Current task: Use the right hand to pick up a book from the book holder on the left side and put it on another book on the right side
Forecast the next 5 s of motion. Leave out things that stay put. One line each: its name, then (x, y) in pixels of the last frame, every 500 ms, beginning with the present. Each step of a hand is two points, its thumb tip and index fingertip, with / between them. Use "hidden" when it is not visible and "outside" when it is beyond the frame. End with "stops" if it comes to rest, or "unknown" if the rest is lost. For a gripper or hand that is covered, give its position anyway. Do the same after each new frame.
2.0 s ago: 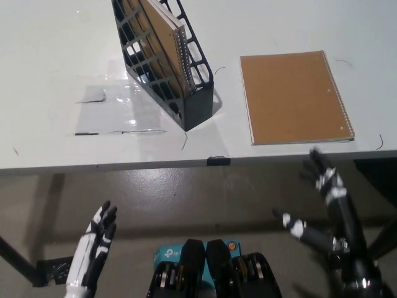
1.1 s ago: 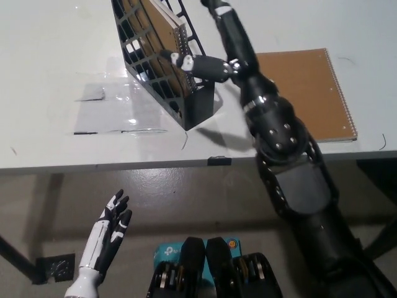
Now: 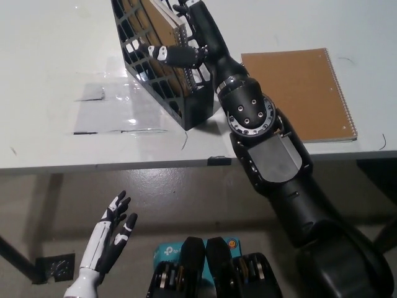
brown spiral notebook: (159, 43) (159, 43) (158, 44) (156, 45) (159, 43) (164, 38) (173, 31) (183, 10) (212, 0) hidden (324, 4)
left robot hand: (135, 214)/(124, 191) (136, 214)/(124, 191) (133, 212)/(124, 189) (133, 209)/(125, 187) (135, 205)/(127, 183) (136, 204)/(128, 182) (138, 206)/(128, 183) stops
right robot hand: (138, 47)/(176, 0) (141, 60)/(173, 0) (142, 62)/(168, 2) (154, 48)/(170, 12) (164, 38)/(175, 11) (179, 26)/(194, 7) (202, 4)/(219, 1) (210, 0)/(226, 0) outside outside outside

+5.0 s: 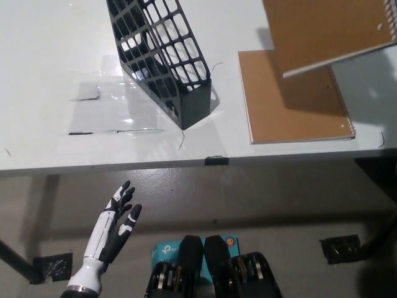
brown spiral notebook: (324, 4) (282, 47) (290, 62) (304, 79) (307, 82) (306, 78) (307, 75) (305, 94) stops
left robot hand: (140, 206)/(128, 181) (136, 204)/(127, 180) (136, 204)/(127, 180) (135, 203)/(125, 180) (136, 204)/(126, 180) (135, 204)/(126, 180) (133, 204)/(125, 179) (132, 205)/(124, 181) (130, 203)/(124, 179) (125, 200)/(125, 178) (128, 189)/(128, 169)
right robot hand: outside (311, 0)/(304, 0) (316, 1)/(307, 2) (336, 5)/(321, 13) (344, 8)/(327, 17) (344, 1)/(329, 10) (341, 5)/(340, 4) (314, 25)/(357, 0) outside (375, 0)/(396, 0) (323, 97)/(376, 25)

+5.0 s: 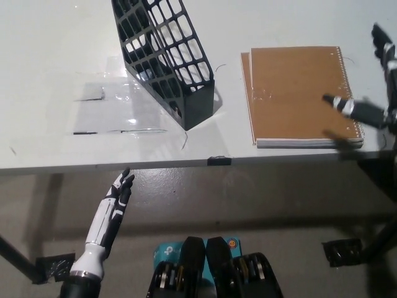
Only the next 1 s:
left robot hand: (128, 189)/(128, 169) (127, 180)/(128, 160) (122, 190)/(125, 173)
right robot hand: (323, 97)/(376, 25) (307, 138)/(378, 46) (284, 198)/(325, 134)

